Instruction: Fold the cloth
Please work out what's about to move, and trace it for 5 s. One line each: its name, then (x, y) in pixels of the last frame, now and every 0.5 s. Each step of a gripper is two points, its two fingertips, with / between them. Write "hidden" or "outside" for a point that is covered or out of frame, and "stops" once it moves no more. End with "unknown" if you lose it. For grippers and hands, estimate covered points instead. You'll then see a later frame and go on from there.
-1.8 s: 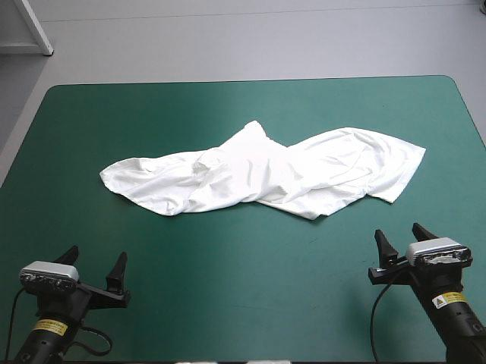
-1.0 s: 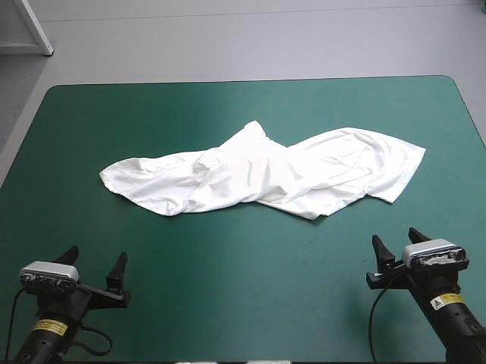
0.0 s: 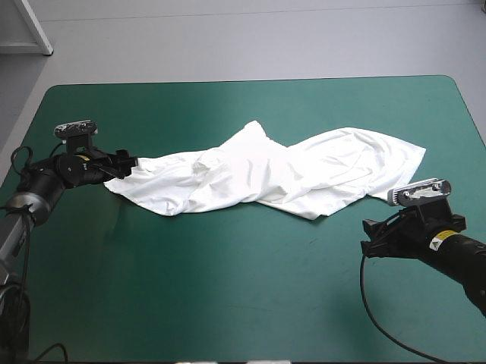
white T-shirt: (266, 173) (266, 173) (266, 173) (266, 173) (266, 173) (265, 172) (263, 152) (261, 104) (257, 115) (258, 159) (257, 164)
left gripper: (102, 157)/(125, 155) (106, 164)/(123, 163) (111, 172)/(121, 172) (115, 179)/(119, 180) (115, 179)/(119, 180) (113, 172)/(117, 173) (93, 126)/(97, 128) (37, 47)/(41, 50) (6, 49)/(7, 52) (38, 106)/(43, 109) (104, 131)/(108, 133)
right gripper: (365, 222)/(395, 215) (371, 214)/(391, 202) (377, 205)/(386, 189) (382, 197)/(382, 176) (377, 196)/(378, 184) (377, 177)/(380, 174) (393, 122)/(396, 119) (442, 39)/(445, 37) (468, 28)/(470, 26) (414, 80)/(419, 77) (356, 102)/(360, 100)

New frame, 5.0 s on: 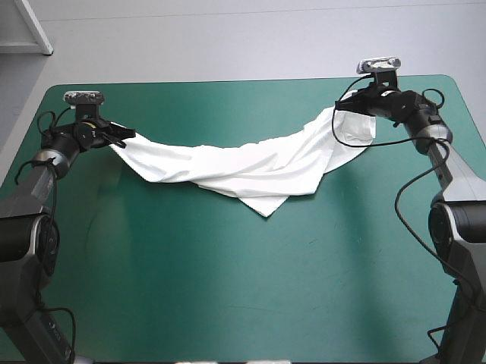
white T-shirt: (257, 165) (257, 165) (257, 165) (257, 165) (257, 165) (255, 163) (253, 164) (251, 163) (249, 162) (230, 91) (228, 134)
left gripper: (109, 133)/(112, 134) (98, 130)/(112, 126) (96, 131)/(117, 123) (109, 136)/(130, 127) (122, 145)/(138, 136) (127, 147)/(134, 146) (122, 155)/(126, 155) (117, 150)/(121, 151) (111, 143)/(115, 143) (49, 50)/(54, 52) (13, 68)/(15, 71)
right gripper: (352, 104)/(356, 102) (351, 114)/(352, 97) (355, 130)/(353, 104) (364, 155)/(359, 130) (371, 159)/(366, 132) (366, 149)/(364, 125) (355, 151)/(355, 133) (353, 143)/(354, 132) (353, 132)/(355, 128) (387, 46)/(391, 43) (455, 34)/(456, 31)

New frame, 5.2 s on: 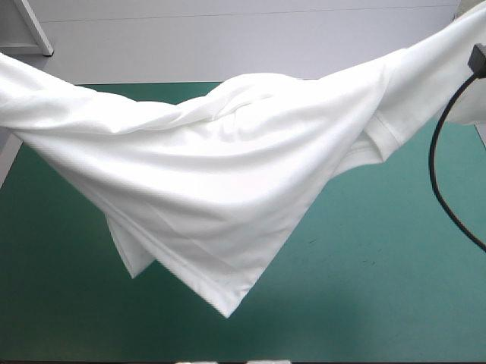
white T-shirt: (228, 161) (231, 184) (239, 178) (245, 172) (245, 173) (245, 173) (245, 173) (245, 173) (245, 173) (245, 173) (245, 168)
left gripper: (0, 83)/(0, 86) (18, 156)/(22, 158) (68, 141)/(73, 142) (97, 121)/(114, 122) (89, 123)/(124, 119) (115, 162)/(127, 146) (159, 202)/(171, 182) (199, 220)/(214, 202) (204, 221)/(214, 211) (210, 221)/(214, 221) (200, 199)/(204, 201)
right gripper: (484, 34)/(484, 31) (420, 123)/(424, 120) (386, 125)/(390, 123) (362, 115)/(374, 114) (363, 115)/(383, 107) (378, 156)/(376, 129) (381, 184)/(377, 156) (382, 172)/(379, 145) (381, 162)/(378, 136) (379, 151)/(376, 127) (365, 146)/(366, 134)

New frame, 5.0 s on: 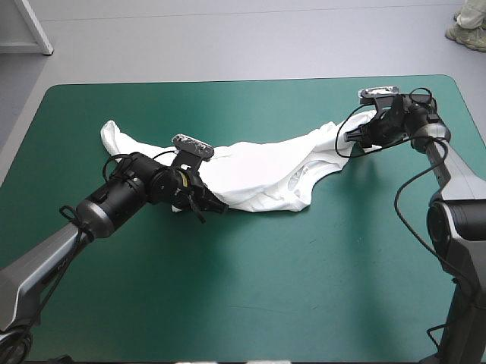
white T-shirt: (245, 168) (244, 166) (258, 126) (245, 115) (243, 128) (248, 148) (254, 169) (255, 176) stops
left gripper: (200, 199)/(204, 201) (188, 193)/(192, 194) (148, 71)/(153, 73) (40, 22)/(42, 25) (32, 25)/(36, 27) (81, 45)/(89, 45) (130, 65)/(142, 63) (146, 80)/(162, 75) (148, 93)/(167, 85) (127, 154)/(142, 141) (118, 209)/(131, 189)
right gripper: (365, 146)/(366, 134) (362, 128)/(364, 125) (390, 49)/(393, 46) (460, 10)/(461, 9) (453, 11)/(459, 14) (404, 28)/(418, 35) (355, 45)/(377, 56) (341, 64)/(358, 64) (342, 85)/(350, 67) (369, 154)/(380, 131) (368, 208)/(386, 189)

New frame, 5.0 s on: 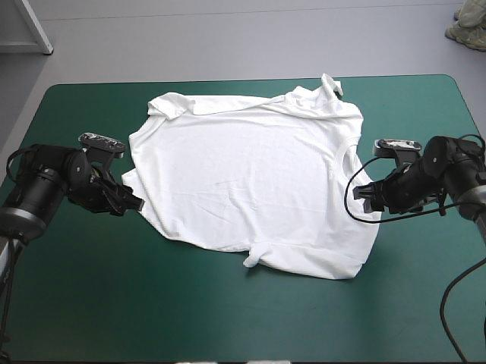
white T-shirt: (255, 177) (255, 177) (255, 177) (259, 177) (307, 181) (340, 175) (341, 169) stops
left gripper: (117, 213)/(131, 192) (107, 213)/(121, 187) (102, 212)/(116, 187) (102, 209)/(116, 182) (103, 209)/(117, 181) (106, 210)/(120, 183) (105, 213)/(120, 185) (115, 203)/(130, 177) (125, 193)/(140, 168) (142, 168)/(157, 146) (169, 149)/(181, 132)
right gripper: (368, 212)/(387, 193) (356, 223)/(381, 220) (346, 230)/(355, 229) (354, 229)/(358, 228) (426, 208)/(430, 207) (464, 154)/(468, 154) (451, 141)/(456, 140) (403, 163)/(418, 160) (355, 185)/(381, 180) (322, 216)/(354, 208) (321, 233)/(353, 225)

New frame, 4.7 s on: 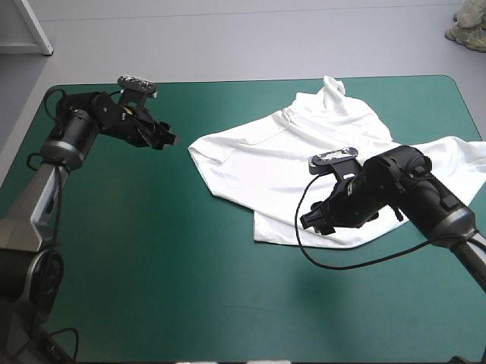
white T-shirt: (341, 169) (341, 169) (341, 169) (341, 169) (341, 169) (339, 166) (329, 143) (301, 106) (247, 94) (238, 136) (238, 117)
left gripper: (154, 148)/(167, 127) (176, 150)/(188, 136) (197, 152)/(207, 144) (198, 150)/(204, 147) (198, 149)/(202, 148) (196, 140)/(200, 139) (178, 84)/(182, 85) (135, 22)/(139, 24) (49, 0)/(53, 0) (12, 0)/(14, 0) (66, 0)/(71, 0)
right gripper: (321, 233)/(353, 224) (321, 234)/(352, 225) (320, 235)/(350, 225) (286, 241)/(307, 231) (268, 243)/(279, 236) (268, 240)/(272, 237) (302, 167)/(307, 164) (376, 53)/(381, 50) (460, 3)/(464, 1) (466, 0)/(468, 0) (412, 0)/(418, 0)

